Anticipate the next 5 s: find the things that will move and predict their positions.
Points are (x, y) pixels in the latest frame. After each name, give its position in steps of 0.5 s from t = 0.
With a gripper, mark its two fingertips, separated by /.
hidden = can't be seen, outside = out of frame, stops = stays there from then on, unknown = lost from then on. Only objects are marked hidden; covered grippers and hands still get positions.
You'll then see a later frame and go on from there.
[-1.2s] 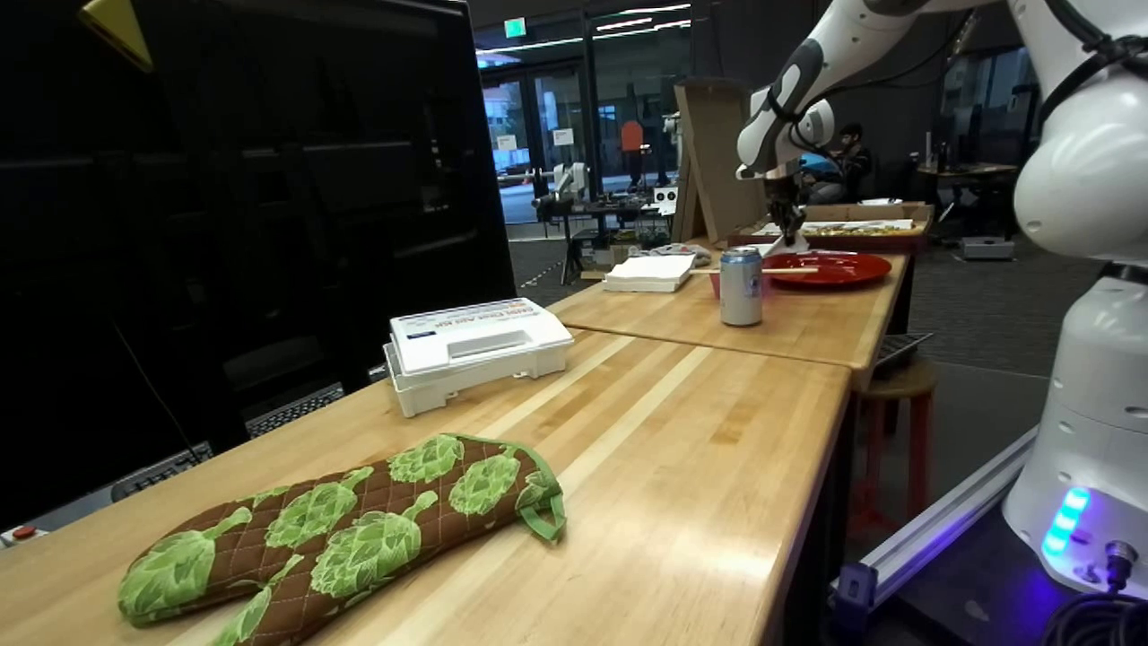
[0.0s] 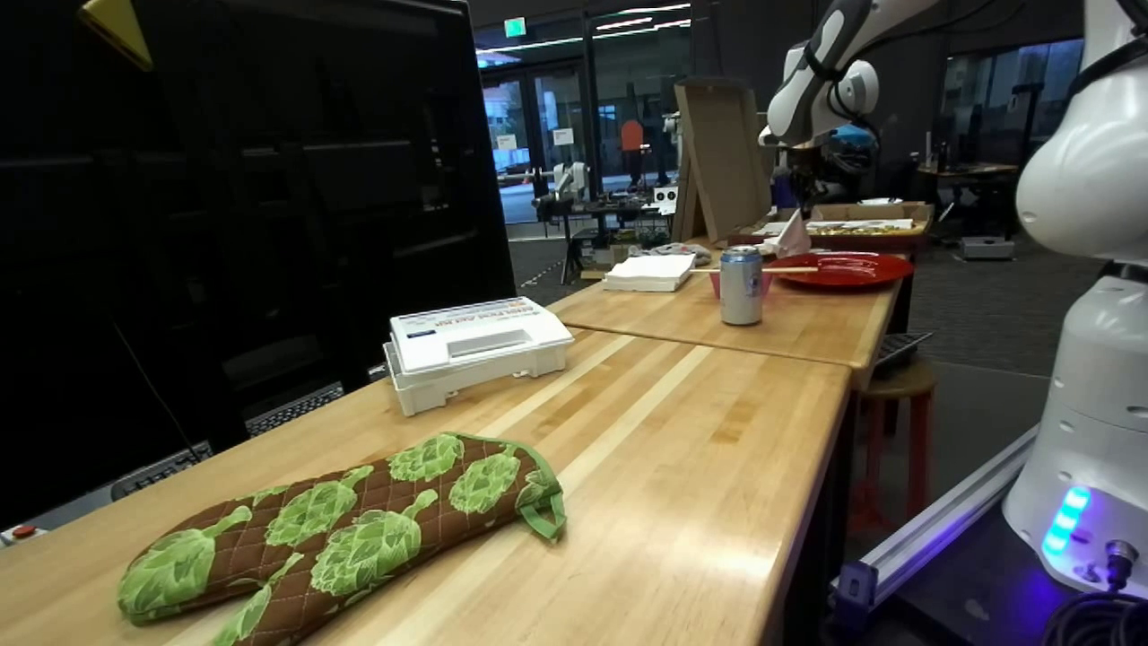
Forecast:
white paper napkin: (787, 237) (784, 226) (788, 221) (799, 225) (813, 231) (827, 237) (837, 243) (846, 260) (852, 273) stops
gripper: (806, 216)/(807, 216) (804, 205)/(804, 205) (808, 199)/(809, 199) (823, 204)/(823, 204) (845, 212)/(845, 212) (855, 214)/(856, 214) (860, 212)/(861, 213) (855, 204)/(865, 211) (843, 190)/(872, 209) (843, 195)/(877, 216) (828, 208)/(854, 228)

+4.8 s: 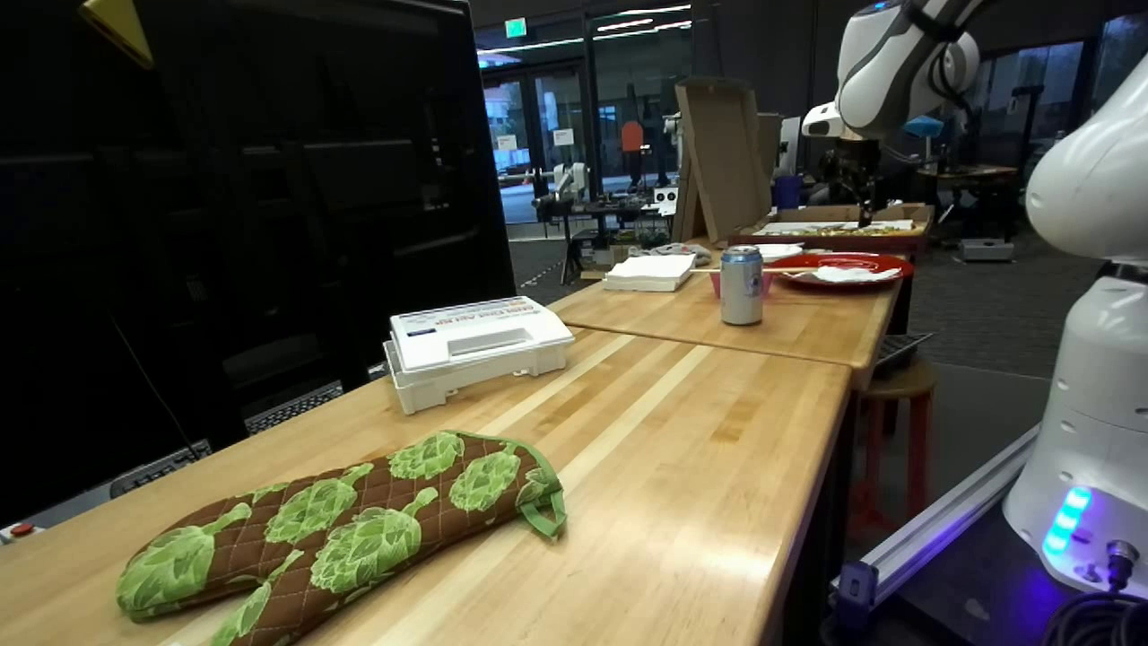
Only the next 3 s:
gripper: (835, 203)/(864, 224) (823, 209)/(846, 230) (820, 216)/(848, 234) stops

